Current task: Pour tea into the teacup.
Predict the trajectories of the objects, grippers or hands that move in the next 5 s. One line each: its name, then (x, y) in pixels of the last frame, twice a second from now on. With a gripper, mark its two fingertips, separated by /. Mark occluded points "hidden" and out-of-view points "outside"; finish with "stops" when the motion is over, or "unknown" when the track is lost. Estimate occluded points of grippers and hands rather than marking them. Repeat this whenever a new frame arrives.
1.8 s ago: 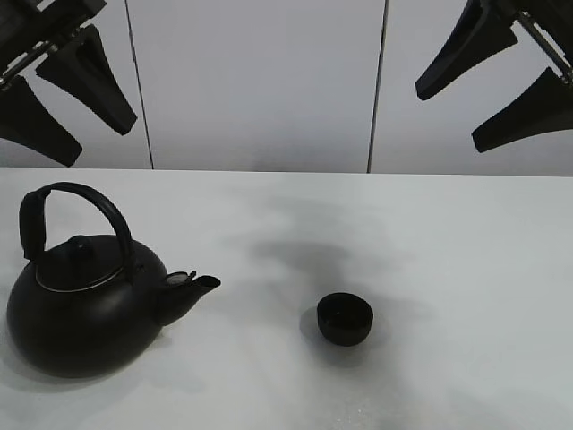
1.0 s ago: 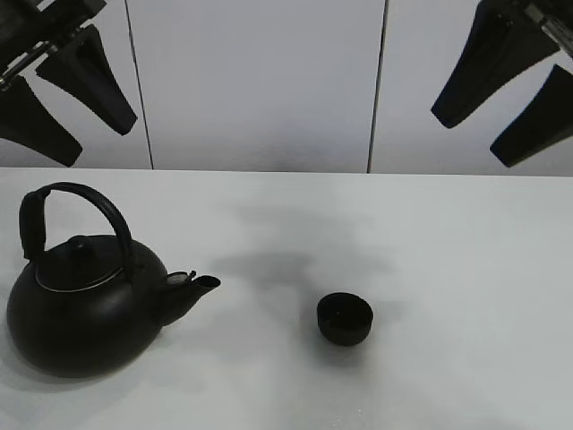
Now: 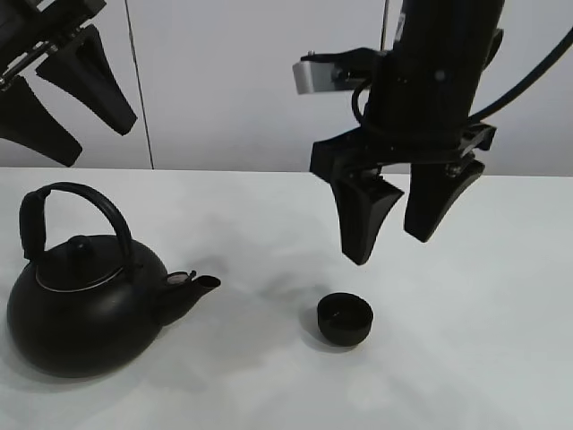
small black teacup: (345, 319) (345, 319) (348, 317) (350, 315) (343, 315) (343, 315) (343, 315) (342, 315) (333, 307) (307, 292) (276, 278)
right gripper: (356, 260)/(417, 237) (323, 294)/(385, 275) (324, 325)/(387, 303) (325, 346)/(389, 321) (328, 325)/(390, 296) (316, 325)/(379, 302) (315, 328)/(377, 305) (319, 332)/(374, 313) (311, 324)/(363, 309) (281, 306)/(336, 298) (250, 288)/(306, 287)

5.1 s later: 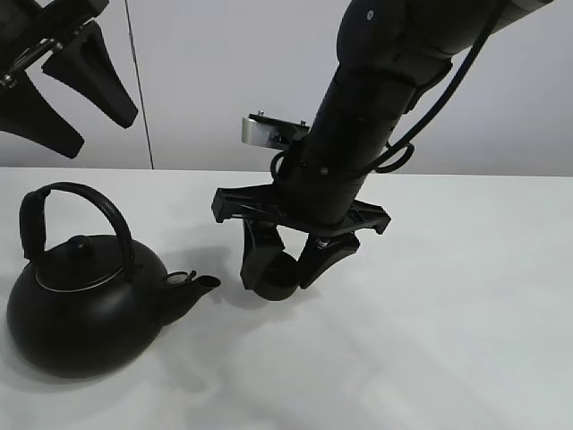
small black teacup: (273, 276) (273, 297) (265, 299) (261, 303) (251, 296) (250, 295) (250, 304) (249, 310) stops
right gripper: (246, 286)/(303, 285) (246, 307)/(303, 307) (239, 309)/(294, 311) (235, 312)/(289, 313) (226, 309)/(279, 303) (225, 309)/(278, 301) (227, 318)/(280, 311) (227, 327)/(284, 318) (228, 323)/(290, 307) (280, 241)/(338, 236) outside

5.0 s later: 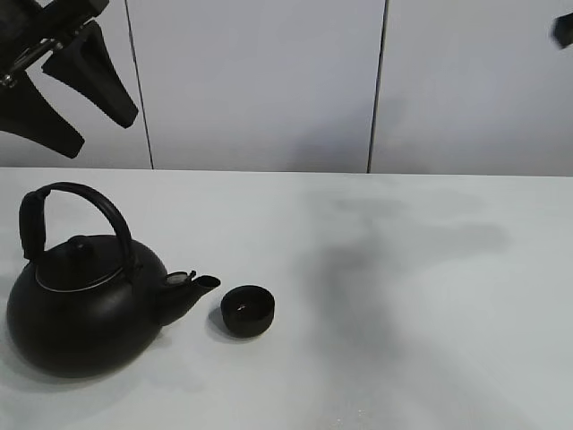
left gripper: (77, 150)/(132, 120) (77, 150)/(132, 120) (77, 150)/(132, 120) (77, 150)/(132, 120) (77, 150)/(132, 120) (77, 150)/(132, 120) (77, 149)/(132, 119) (79, 143)/(133, 114) (81, 121)/(133, 98) (56, 56)/(110, 43) outside

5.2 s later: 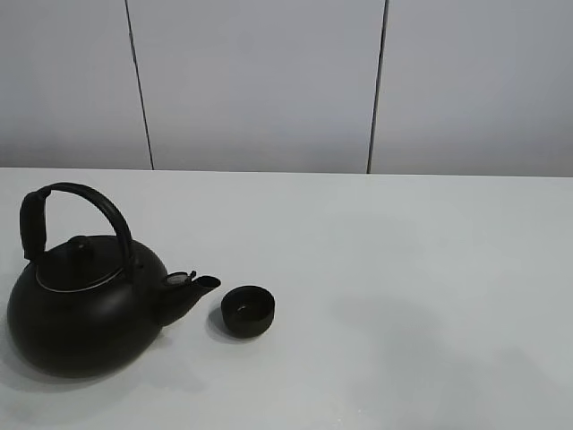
black teapot with arched handle: (93, 293) (93, 293) (93, 293) (93, 293) (93, 293) (90, 294) (77, 289) (58, 278) (66, 240) (99, 229) (104, 234)
left gripper: outside outside outside outside (58, 221)/(21, 206) (56, 221)/(34, 211) (43, 216)/(26, 208) (23, 206)/(7, 198) (29, 168)/(17, 160) (63, 153)/(48, 144) (70, 158)/(55, 150)

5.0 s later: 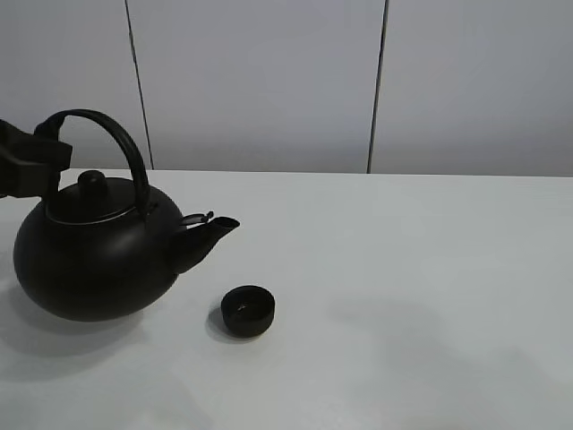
black teapot with arched handle: (104, 234) (105, 236) (102, 243) (107, 248) (111, 253) (115, 246) (110, 256) (105, 260) (105, 256) (105, 251) (101, 259)
left gripper: (70, 158)/(55, 150) (69, 161)/(53, 153) (63, 173)/(49, 164) (70, 175)/(55, 166) (77, 185)/(66, 172) (84, 197)/(85, 171) (82, 207)/(82, 180) (78, 212)/(80, 183) (78, 210)/(81, 180) (78, 207)/(83, 176) (75, 214)/(82, 183)

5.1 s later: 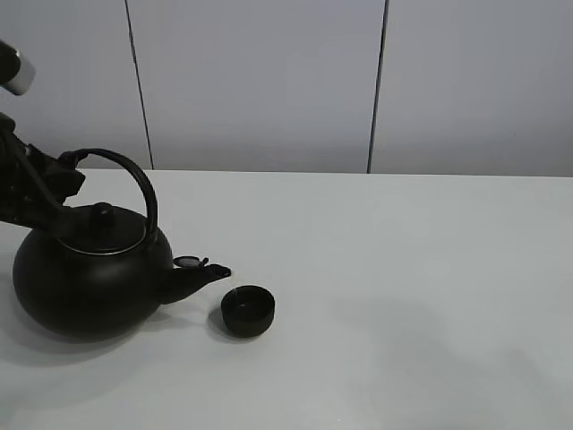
black teapot with arched handle: (100, 261) (99, 261) (99, 261) (109, 248) (101, 220) (67, 242) (58, 266) (66, 286) stops
left gripper: (74, 215)/(81, 184) (74, 216)/(82, 184) (74, 216)/(82, 183) (83, 201)/(81, 175) (47, 169)/(41, 156) (15, 184)/(10, 175) (12, 203)/(4, 195) (28, 214)/(8, 204) (32, 206)/(3, 195) outside outside

